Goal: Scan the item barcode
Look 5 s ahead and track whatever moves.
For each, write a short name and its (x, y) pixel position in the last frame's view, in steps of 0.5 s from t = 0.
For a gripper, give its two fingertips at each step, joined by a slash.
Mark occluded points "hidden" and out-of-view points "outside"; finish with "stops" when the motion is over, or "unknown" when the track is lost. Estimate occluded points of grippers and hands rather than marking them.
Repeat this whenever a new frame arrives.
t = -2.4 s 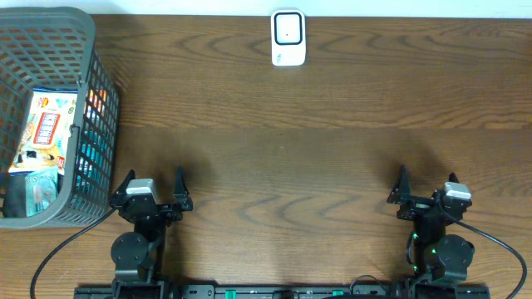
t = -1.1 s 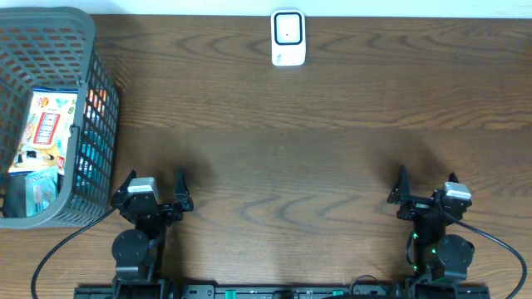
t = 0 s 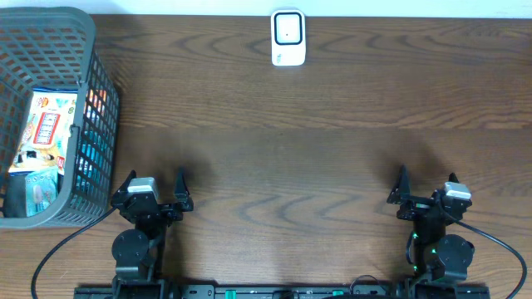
robot's left gripper: (136, 172)/(180, 170) (136, 172)/(180, 170) (136, 172)/(180, 170) (136, 172)/(180, 170) (136, 172)/(180, 170) (136, 172)/(180, 170) (136, 172)/(180, 170) (136, 172)/(180, 170) (137, 172)/(180, 170) (145, 173)/(188, 173) (157, 176)/(197, 178)

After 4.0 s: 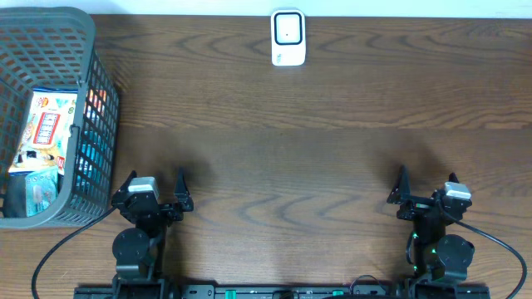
robot's left gripper: (137, 172)/(180, 170) (145, 173)/(188, 173) (157, 176)/(197, 178) (171, 149)/(210, 157) (170, 140)/(210, 149) (165, 117)/(209, 132) (165, 119)/(209, 134) (165, 119)/(209, 134) (164, 118)/(208, 133) (103, 87)/(162, 92) (20, 89)/(85, 70)

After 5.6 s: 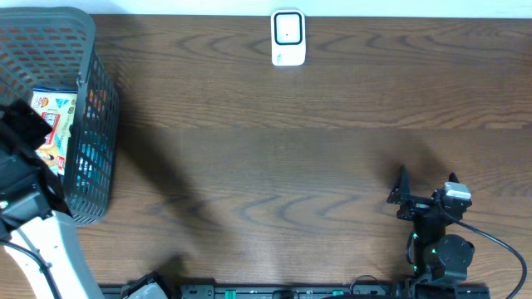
small teal wipes packet: (42, 190) (42, 190) (42, 190) (42, 190) (42, 190) (42, 190) (8, 146) (51, 75) (197, 83) (257, 127) (261, 140)
robot's left gripper: outside/(11, 110) outside outside/(13, 145) (4, 203)/(38, 171) (35, 207)/(61, 181) (42, 199)/(53, 188) outside/(7, 141) (5, 61)/(25, 54) (205, 76)/(219, 75) (258, 127)/(272, 129) (245, 134)/(272, 139)

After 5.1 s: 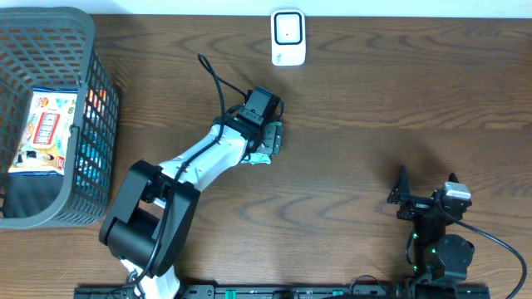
large white and yellow printed pouch: (45, 131) (45, 131) (45, 131) (45, 131) (45, 131) (45, 131) (44, 127) (46, 119) (57, 90) (68, 61) (202, 90)
robot's left gripper: (242, 133)/(274, 139) (194, 71)/(244, 82) outside/(42, 71) outside/(18, 79) (26, 148)/(46, 112) (40, 169)/(52, 132) (44, 161)/(53, 134) (47, 148)/(47, 147) outside (59, 98)/(60, 97) (177, 110)/(178, 109)

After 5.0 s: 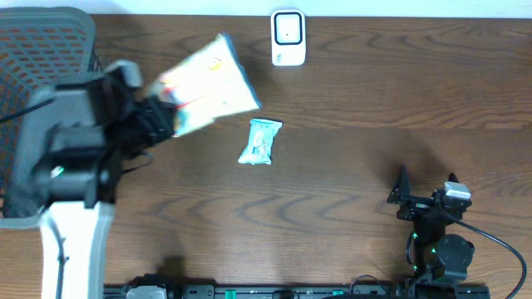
large white and yellow printed pouch: (202, 90) (284, 123) (304, 147) (312, 151) stops
robot's left gripper: (177, 110)/(178, 109) (263, 129)/(264, 129) (291, 154)/(293, 154) (285, 159)/(306, 152) (199, 85)/(244, 76) outside/(12, 81) (0, 149)/(44, 120) (51, 153)/(92, 137) (72, 175)/(109, 159) (78, 181)/(107, 168) (71, 177)/(107, 161)

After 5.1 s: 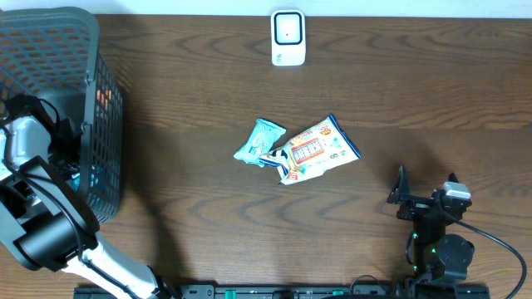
blue mouthwash bottle: (85, 164) (86, 163) (47, 128) (100, 109) (179, 96) (223, 127) (229, 141) (230, 150) (225, 152) stops
robot's left gripper: (77, 173)/(101, 162) (76, 170)/(99, 160) (31, 135)/(61, 123) (9, 80)/(44, 64) (173, 93)/(198, 90) (210, 126)/(236, 123) (209, 141)/(233, 140) (218, 145)/(248, 147) (182, 86)/(229, 90) outside/(46, 61) (4, 128)/(30, 87)

